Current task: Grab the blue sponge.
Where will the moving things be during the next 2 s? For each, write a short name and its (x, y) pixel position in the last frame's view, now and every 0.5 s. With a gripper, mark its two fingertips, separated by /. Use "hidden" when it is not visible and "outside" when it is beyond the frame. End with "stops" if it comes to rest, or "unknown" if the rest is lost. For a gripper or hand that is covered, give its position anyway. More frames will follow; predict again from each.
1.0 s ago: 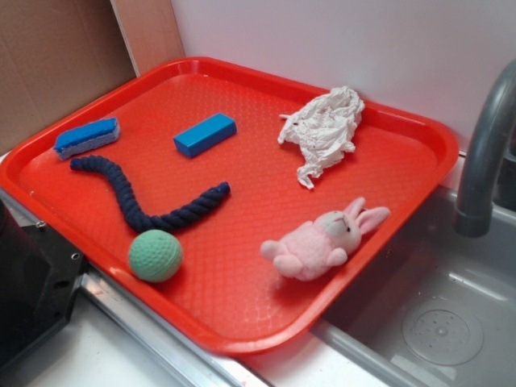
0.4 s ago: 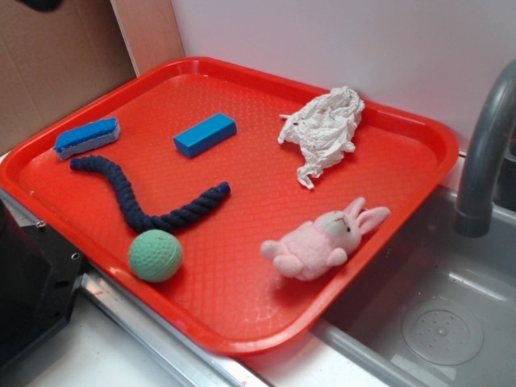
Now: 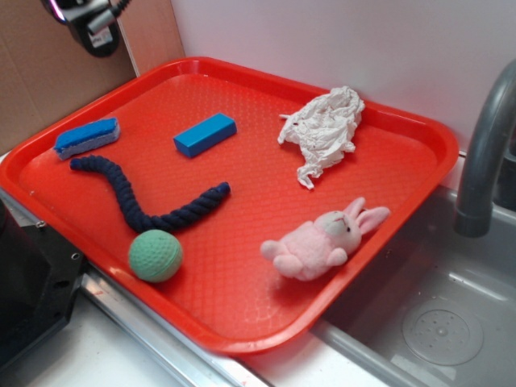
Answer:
blue sponge: (87, 138) (87, 138) (87, 138) (86, 140) (76, 147)
robot's right gripper: (82, 28)/(112, 51) (63, 65)/(85, 87) (95, 104)/(114, 130) (97, 128)/(116, 156) (111, 136)/(123, 156)

